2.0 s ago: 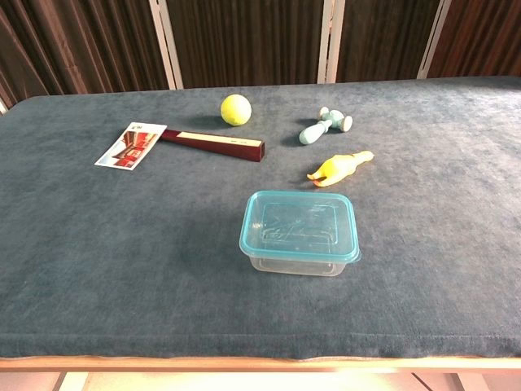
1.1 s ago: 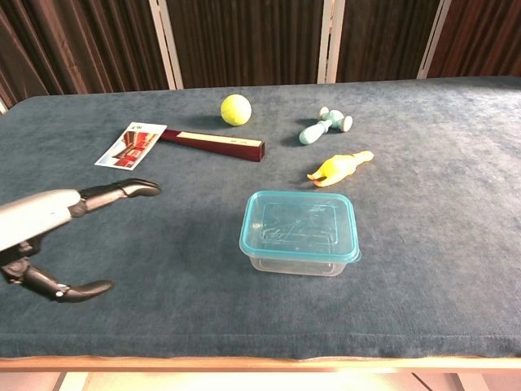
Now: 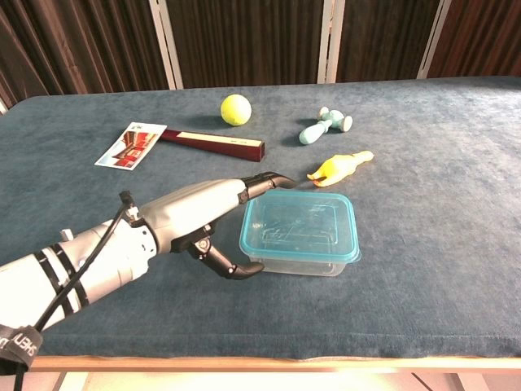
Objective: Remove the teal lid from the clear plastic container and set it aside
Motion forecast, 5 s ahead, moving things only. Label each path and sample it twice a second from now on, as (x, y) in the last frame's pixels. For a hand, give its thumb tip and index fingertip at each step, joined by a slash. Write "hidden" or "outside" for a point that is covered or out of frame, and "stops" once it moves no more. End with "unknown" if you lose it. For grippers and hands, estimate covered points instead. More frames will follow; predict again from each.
teal plastic lid: (300, 226) (301, 225) (300, 222) (285, 220) (262, 216) (251, 218) (253, 223) stops
clear plastic container: (299, 235) (300, 234) (300, 231) (285, 229) (263, 225) (252, 228) (253, 233) stops
left robot hand: (264, 266)/(296, 184) (278, 263)/(312, 187) (279, 260)/(309, 189) (264, 258)/(296, 182) (242, 253)/(272, 177) (232, 256)/(260, 181) (234, 263)/(263, 186) (235, 264)/(264, 187) stops
right robot hand: outside outside outside outside (455, 225)/(401, 160) (407, 232)/(367, 185) (355, 246)/(326, 211) (328, 258)/(307, 230) (315, 258)/(297, 233) (305, 265)/(289, 241) (301, 264)/(283, 239)

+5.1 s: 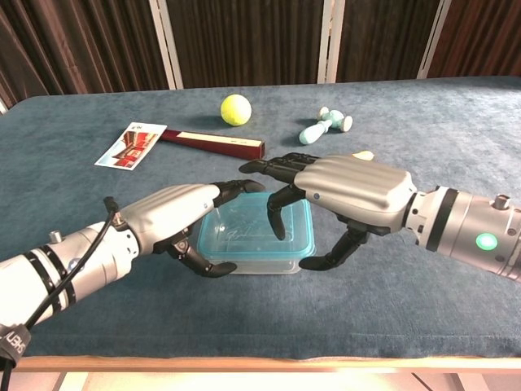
teal plastic lid: (256, 226) (257, 225) (258, 224) (254, 224) (254, 223) (258, 220) (258, 210) (258, 198) (266, 182) (317, 157) (379, 161)
clear plastic container: (256, 235) (257, 235) (258, 236) (253, 240) (257, 240) (262, 237) (261, 229) (257, 227) (252, 229) (246, 232) (245, 235)
left robot hand: (237, 266)/(265, 188) (238, 266)/(266, 189) (239, 268)/(267, 191) (233, 272)/(263, 193) (236, 271)/(263, 190) (240, 267)/(267, 184) (241, 262)/(267, 179) (233, 255)/(262, 175) (217, 244)/(245, 167) (173, 220)/(198, 144) (121, 200)/(141, 126)
right robot hand: (300, 264)/(282, 239) (300, 260)/(282, 234) (298, 253)/(282, 226) (291, 242)/(277, 217) (292, 236)/(283, 219) (295, 227)/(289, 211) (294, 221)/(290, 205) (290, 211)/(293, 199) (296, 194)/(302, 183) (345, 168)/(350, 156) (403, 171)/(394, 154)

